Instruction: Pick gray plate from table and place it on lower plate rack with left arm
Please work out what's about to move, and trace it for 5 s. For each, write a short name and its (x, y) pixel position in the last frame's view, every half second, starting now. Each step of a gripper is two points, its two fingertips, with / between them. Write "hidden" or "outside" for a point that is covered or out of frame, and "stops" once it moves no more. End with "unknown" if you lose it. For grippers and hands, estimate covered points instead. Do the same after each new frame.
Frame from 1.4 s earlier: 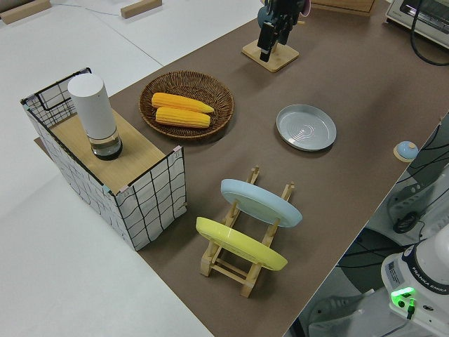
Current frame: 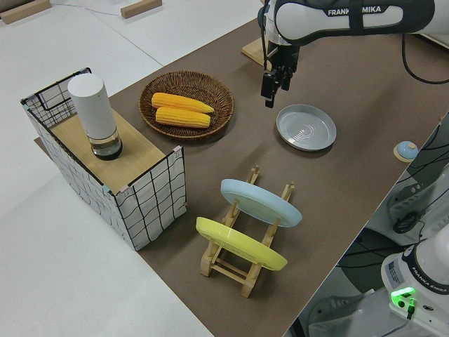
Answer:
gray plate: (306, 127) (306, 127) (306, 127) (306, 127) (301, 126) (296, 125) (291, 127) (286, 132) (281, 139) (277, 152) (277, 160)
black robot gripper: (269, 107)/(285, 89) (281, 134)/(296, 116) (289, 152)/(301, 135) (291, 153)/(299, 142) (289, 148)/(294, 140) (286, 141)/(289, 136) (283, 137)/(285, 134) (281, 136)/(283, 132) (278, 136)/(280, 133) (276, 142)/(277, 138) (278, 147)/(280, 138)

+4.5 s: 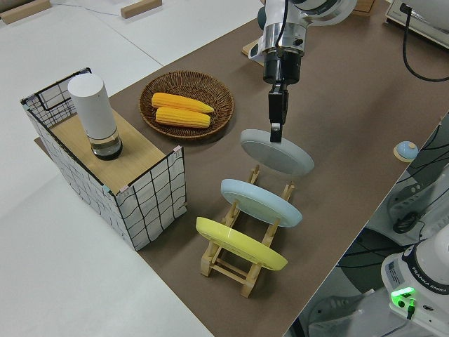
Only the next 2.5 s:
gray plate: (277, 152) (277, 159) (277, 167) (276, 172) stops
black robot gripper: (276, 142)/(277, 138) (278, 146)/(280, 138) (279, 151)/(282, 138) (278, 144)/(283, 128) (272, 114)/(281, 97) (265, 84)/(279, 66)

